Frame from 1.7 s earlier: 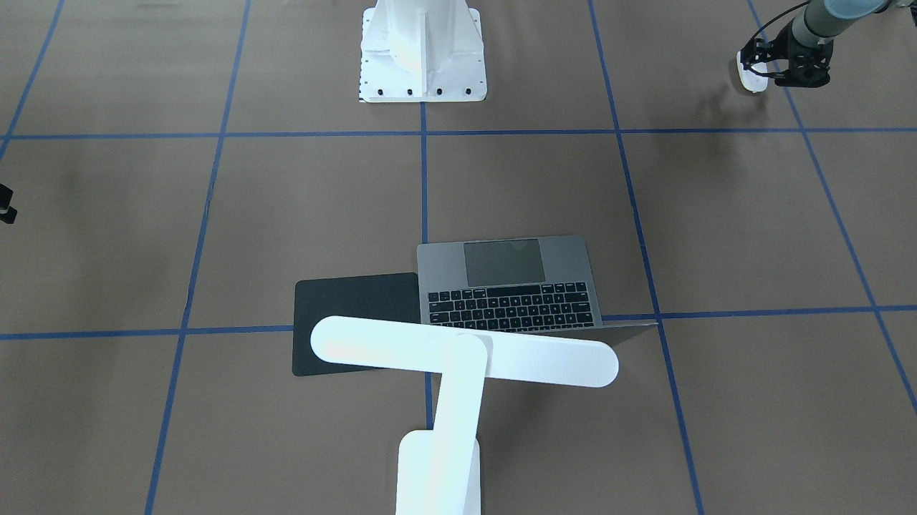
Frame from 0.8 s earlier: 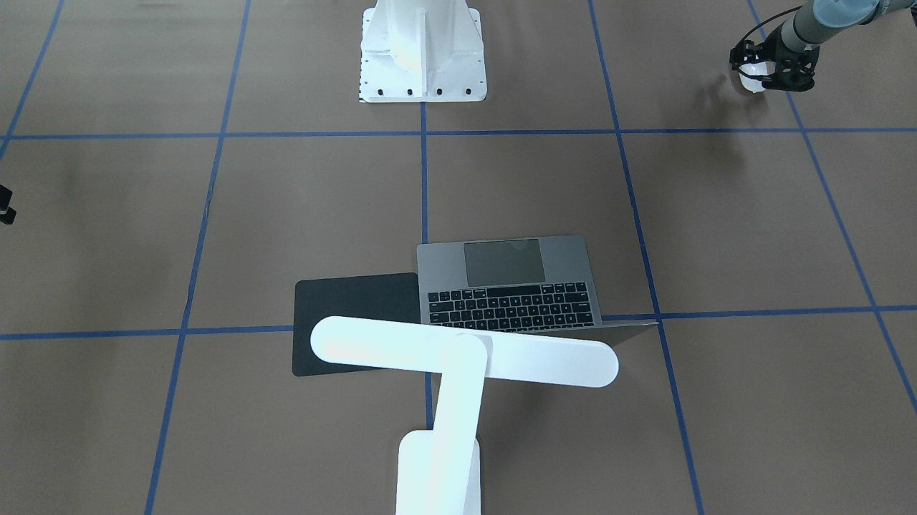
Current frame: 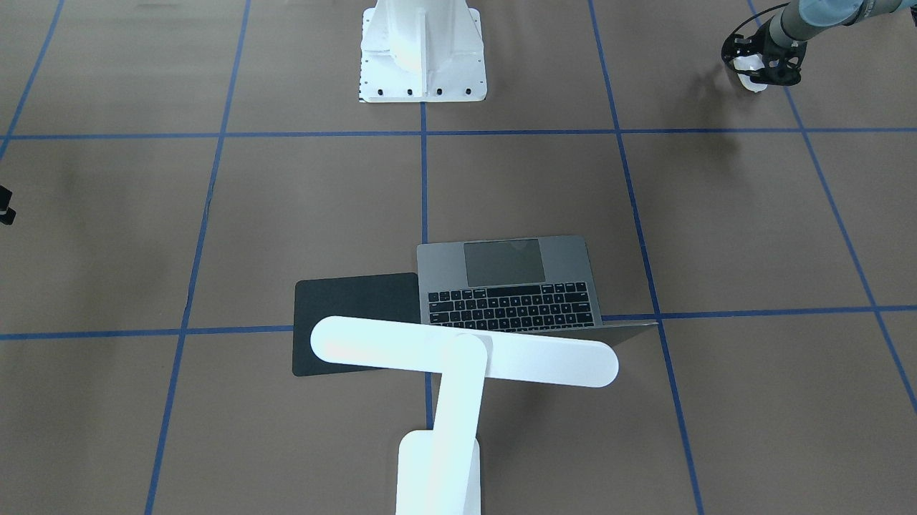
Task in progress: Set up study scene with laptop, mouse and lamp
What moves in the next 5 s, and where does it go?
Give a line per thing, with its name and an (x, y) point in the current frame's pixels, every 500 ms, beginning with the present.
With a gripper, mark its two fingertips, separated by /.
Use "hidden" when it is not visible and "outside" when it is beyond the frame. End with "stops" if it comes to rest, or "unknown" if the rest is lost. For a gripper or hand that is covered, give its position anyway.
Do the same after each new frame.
white computer mouse: (751, 72) (751, 72) (744, 66) (733, 56) (722, 46) (695, 53) (652, 76) (595, 113) (532, 165) (469, 218) (418, 271)
robot's left gripper: (762, 62)/(729, 59) (764, 61)/(730, 59) (765, 62)/(735, 60) (759, 59)/(734, 57) (742, 34)/(717, 30) (706, 40)/(682, 36) (655, 71)/(630, 68) (601, 108)/(573, 106) (534, 156)/(503, 156) (467, 215)/(433, 217) (423, 261)/(388, 265)

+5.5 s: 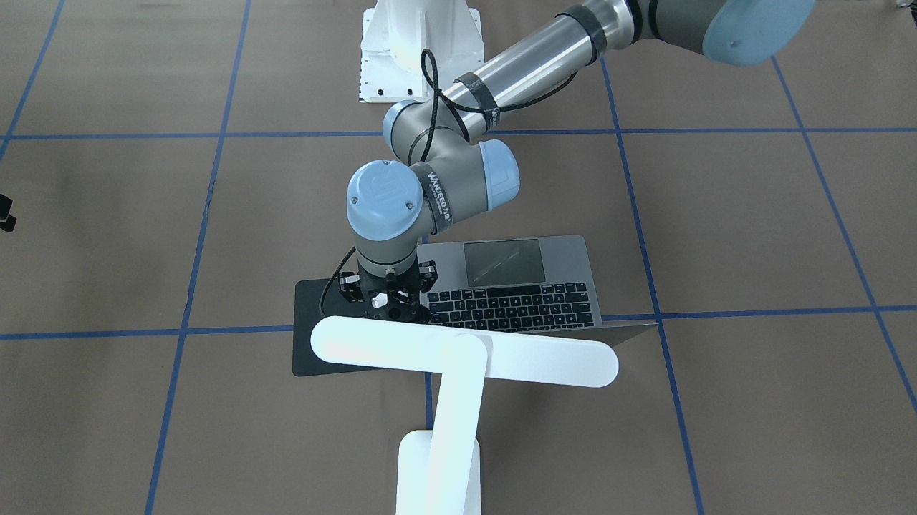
white computer mouse: (381, 323) (371, 337) (376, 342) stops
robot's left gripper: (408, 296)/(373, 300) (405, 306)/(363, 311) (408, 301)/(355, 305) (480, 278)/(425, 277) (683, 270)/(625, 258) outside/(865, 240) outside outside outside outside outside
robot's right gripper: (13, 227)/outside (14, 227)/outside (12, 227)/outside outside outside outside outside outside outside stops

